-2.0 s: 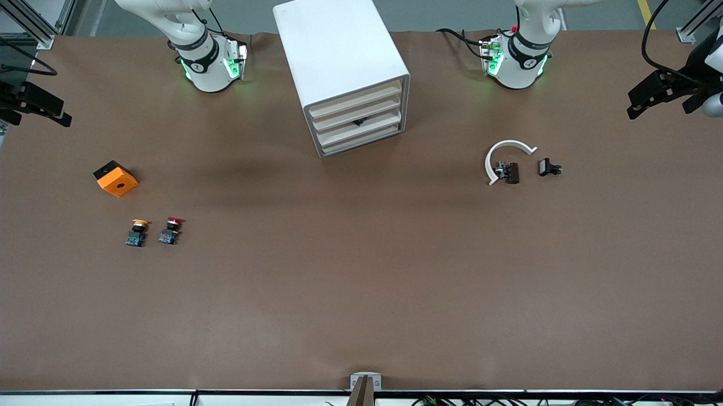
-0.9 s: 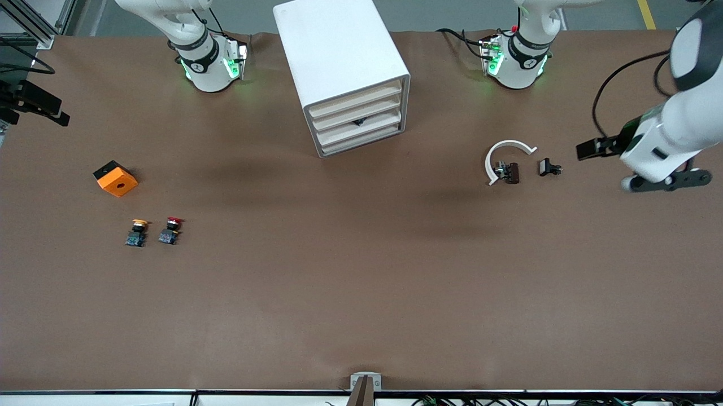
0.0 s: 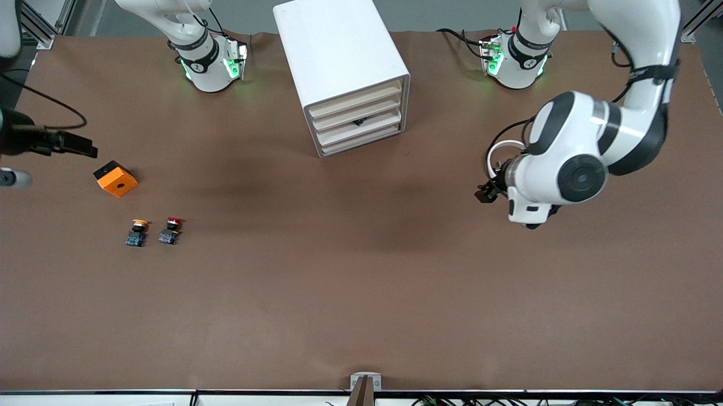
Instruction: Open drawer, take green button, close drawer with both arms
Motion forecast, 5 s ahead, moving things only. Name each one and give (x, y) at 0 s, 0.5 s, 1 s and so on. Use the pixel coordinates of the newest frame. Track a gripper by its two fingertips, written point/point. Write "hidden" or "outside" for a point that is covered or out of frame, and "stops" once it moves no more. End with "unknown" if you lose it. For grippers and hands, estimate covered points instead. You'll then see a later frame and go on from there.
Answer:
white drawer: (355, 117) (355, 117) (355, 117) (355, 117) (355, 117) (355, 117) (357, 122) (363, 136) (366, 145) stops
green push button: (361, 118) (361, 118) (361, 118) (361, 118) (361, 118) (361, 118) (365, 124) (374, 142) (377, 152) stops
robot's left gripper: (481, 188)/(507, 164) (438, 181)/(448, 150) (406, 164)/(407, 136) (381, 144)/(381, 124) (377, 137)/(376, 120) (374, 127)/(373, 120) (377, 135)/(377, 131) (388, 158)/(388, 154) (393, 192)/(389, 169) (438, 237)/(429, 204) (489, 235)/(486, 197)
robot's right gripper: (53, 152)/(95, 154) (63, 169)/(103, 171) (62, 169)/(103, 171) (67, 167)/(107, 171) (91, 164)/(130, 174) (104, 162)/(142, 175) (135, 158)/(172, 176) (210, 160)/(241, 181) (289, 149)/(317, 172) (348, 139)/(373, 159) (358, 147)/(381, 167)

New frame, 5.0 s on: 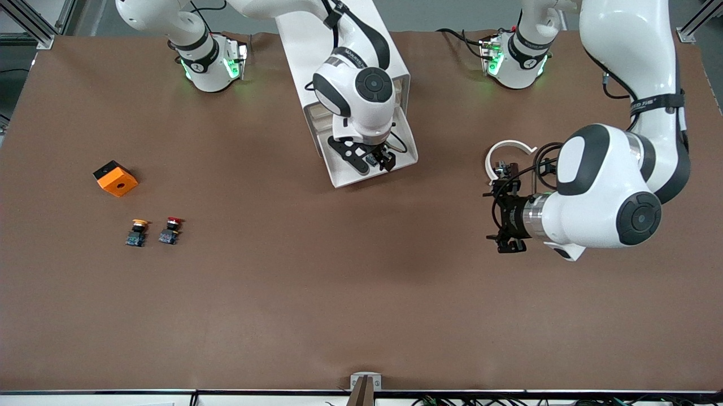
white drawer: (366, 145) (366, 145) (366, 145) (366, 145) (366, 145) (366, 145) (366, 145) (362, 138) (355, 119) stops
green push button: (377, 152) hidden hidden hidden hidden hidden hidden (234, 206) (200, 218) (203, 217) (191, 221)
robot's left gripper: (489, 235)/(486, 197) (511, 218)/(527, 185) (509, 207)/(532, 180) (474, 201)/(499, 181) (437, 189)/(462, 171) (417, 194)/(439, 175) (406, 186)/(429, 169) (388, 169)/(412, 154) (376, 142)/(401, 130) (375, 137)/(399, 125) (381, 170)/(406, 155)
robot's right gripper: (358, 147)/(381, 167) (360, 151)/(383, 169) (361, 150)/(384, 167) (365, 153)/(383, 167) (369, 157)/(380, 165) (369, 162)/(379, 170) (328, 180)/(341, 187) (231, 218)/(247, 222) (189, 233)/(203, 234) (195, 228)/(208, 230) (181, 231)/(193, 234)

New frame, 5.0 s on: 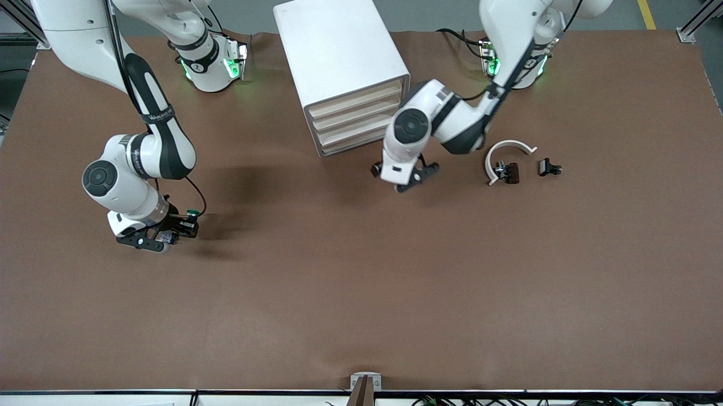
green push button: (191, 221) (188, 229) (194, 232) stops
robot's left gripper: (381, 171)/(406, 155) (433, 211)/(460, 192) (526, 228)/(556, 206) (627, 199)/(667, 186) (643, 172)/(688, 163) (643, 154)/(689, 147) (637, 146)/(686, 140) (628, 137)/(677, 132) (617, 140)/(665, 136) (605, 138)/(653, 136) (606, 133)/(653, 131)
robot's right gripper: (181, 231)/(193, 234) (177, 240)/(189, 243) (183, 241)/(196, 244) (190, 240)/(202, 243) (177, 239)/(205, 245) (134, 224)/(168, 226) (74, 194)/(114, 197) (56, 193)/(97, 196) (42, 176)/(85, 180) (12, 146)/(59, 149) (16, 146)/(61, 150)

